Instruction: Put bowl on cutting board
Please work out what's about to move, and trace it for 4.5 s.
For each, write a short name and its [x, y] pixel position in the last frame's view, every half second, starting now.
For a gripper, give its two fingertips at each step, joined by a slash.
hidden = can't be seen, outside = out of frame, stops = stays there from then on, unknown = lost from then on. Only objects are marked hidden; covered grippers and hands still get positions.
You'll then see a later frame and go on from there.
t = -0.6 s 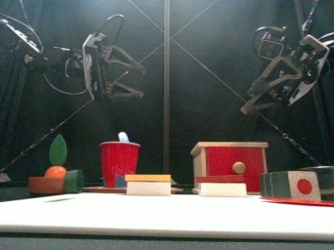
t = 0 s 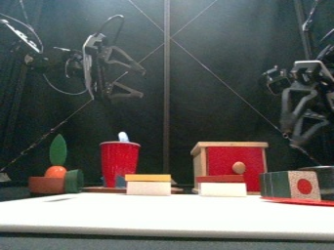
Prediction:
steel bowl: [332, 183] [332, 183] [332, 183] [331, 180] [324, 160] [291, 123] [245, 119] [217, 143] [199, 167] [190, 175]
light green toy vegetable: hidden hidden hidden hidden hidden [321, 98] [280, 89] [256, 106] [243, 126] [237, 134]
left gripper: [145, 72]/[142, 95] [146, 77]/[144, 99] [147, 81]/[145, 103] [149, 81]/[146, 103] [149, 80]/[147, 102] [149, 81]/[146, 103] [144, 83]/[142, 105] [140, 81]/[138, 103] [135, 82]/[133, 104] [130, 81]/[128, 104]
right gripper: [292, 146]/[284, 134] outside outside outside outside [310, 117]/[308, 115] [262, 113]/[260, 112] [232, 132]/[230, 131] [216, 151]/[214, 150] [212, 156]/[207, 153]

